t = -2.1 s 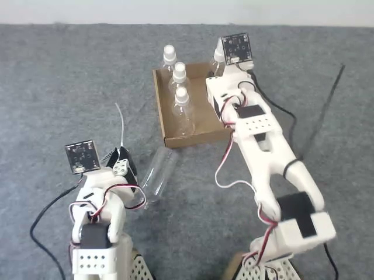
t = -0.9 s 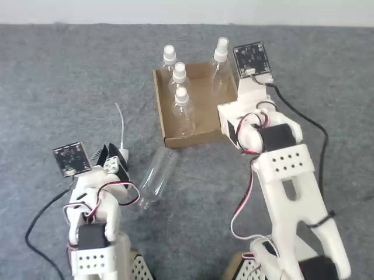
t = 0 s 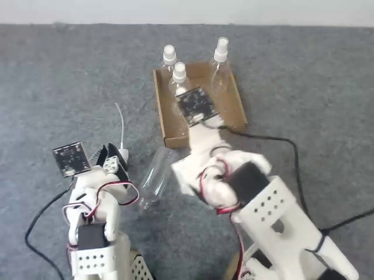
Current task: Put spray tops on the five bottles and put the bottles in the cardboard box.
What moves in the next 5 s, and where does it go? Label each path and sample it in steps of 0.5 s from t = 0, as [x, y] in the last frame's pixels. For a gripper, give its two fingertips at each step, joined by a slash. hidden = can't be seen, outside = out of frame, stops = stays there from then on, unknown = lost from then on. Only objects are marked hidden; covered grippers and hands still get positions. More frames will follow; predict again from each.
clear plastic bottle: [157, 177] [157, 177] [157, 177] [157, 179] [155, 183] [176, 186] [197, 173] [221, 162] [234, 162] [241, 164] [247, 166]
left gripper: [105, 145]/[110, 143] [86, 142]/[91, 140] stops
right gripper: [181, 160]/[205, 147] [154, 164]/[177, 150] [149, 169]/[172, 158] [146, 173]/[169, 164] [144, 175]/[166, 170] [164, 177]/[187, 177] [189, 161]/[210, 170] [223, 148]/[234, 167] [241, 149]/[246, 171] [246, 151]/[249, 174] [250, 154]/[252, 177]

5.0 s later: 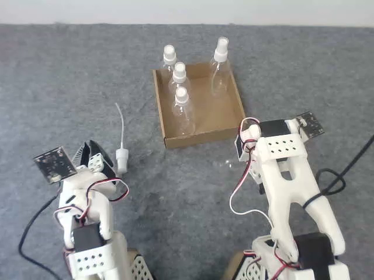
right gripper: [250, 154]/[252, 177] [250, 153]/[253, 178] [249, 150]/[262, 177] [249, 153]/[275, 172] [247, 159]/[280, 166] [244, 168]/[272, 161] [241, 176]/[264, 155] [240, 181]/[252, 153] [240, 184]/[241, 152] stops

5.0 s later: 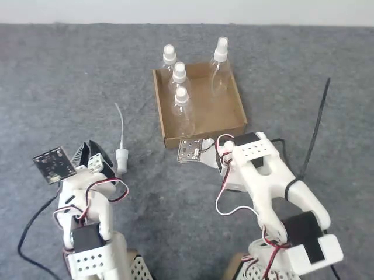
clear plastic bottle: hidden [245, 168] [244, 168] [243, 169] [240, 169] [237, 169] [222, 167] [200, 164] [196, 164] [199, 168] [215, 161]
left gripper: [85, 142]/[91, 140] [85, 142]/[91, 140] [85, 142]/[91, 140] [85, 142]/[91, 140] [85, 142]/[91, 140] [85, 142]/[91, 140] [85, 142]/[91, 140] [85, 142]/[91, 140] [85, 142]/[91, 140] [84, 140]/[90, 139] [79, 133]/[84, 131]
right gripper: [238, 182]/[240, 153] [233, 179]/[247, 155] [232, 178]/[249, 158] [231, 178]/[247, 159] [228, 177]/[244, 159] [224, 177]/[242, 159] [209, 176]/[230, 158] [187, 174]/[211, 156] [181, 171]/[207, 152] [182, 171]/[210, 153] [197, 159]/[224, 144]

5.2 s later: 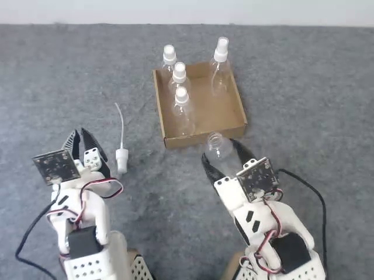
white spray top with tube: [122, 149] [122, 149] [122, 149] [122, 149] [122, 149] [120, 150] [111, 153] [103, 156] [98, 158] stops
left gripper: [76, 129]/[82, 128] [85, 131]/[91, 129] [91, 127]/[99, 125] [96, 126]/[107, 125] [100, 130]/[114, 129] [100, 136]/[117, 135] [82, 152]/[103, 149] [65, 168]/[88, 162] [49, 176]/[74, 171] [41, 167]/[64, 169] [38, 151]/[55, 159]

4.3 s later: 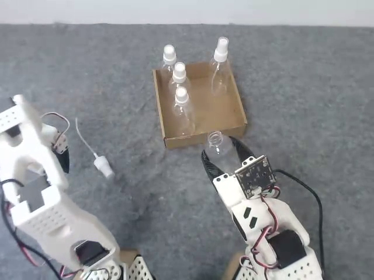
white spray top with tube: [98, 158] [98, 158] [98, 158] [98, 158] [98, 158] [98, 158] [99, 159] [103, 159] [109, 159] [115, 156] [113, 135]
left gripper: [42, 174]/[67, 173] [39, 157]/[59, 163] [36, 141]/[50, 152] [47, 137]/[55, 156] [79, 143]/[79, 166] [99, 154]/[96, 174] [106, 157]/[103, 178] [109, 157]/[108, 169] [115, 153]/[118, 166] [120, 149]/[127, 159] [112, 131]/[123, 138]

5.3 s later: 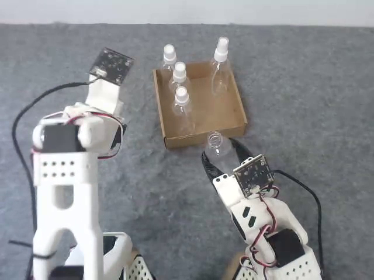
clear plastic bottle: [223, 156] [223, 156] [216, 160] [214, 161] [211, 162] [206, 164] [200, 167] [192, 171] [187, 173] stops
white spray top with tube: [112, 123] [114, 106] [117, 97] [126, 98] [126, 99] [123, 94] [131, 98] [140, 113] [138, 123] [145, 133] [143, 136]
left gripper: [108, 120]/[121, 125] [107, 103]/[124, 104] [106, 92]/[127, 92] [116, 94]/[137, 92] [115, 94]/[137, 92] [113, 89]/[135, 87] [120, 91]/[143, 90] [129, 106]/[154, 104] [125, 117]/[152, 114] [131, 129]/[161, 128] [127, 132]/[158, 131]
right gripper: [203, 152]/[230, 138] [203, 152]/[230, 138] [197, 156]/[223, 140] [195, 158]/[219, 142] [193, 158]/[216, 142] [188, 161]/[211, 144] [181, 166]/[204, 148] [172, 172]/[193, 152] [165, 174]/[186, 153] stops

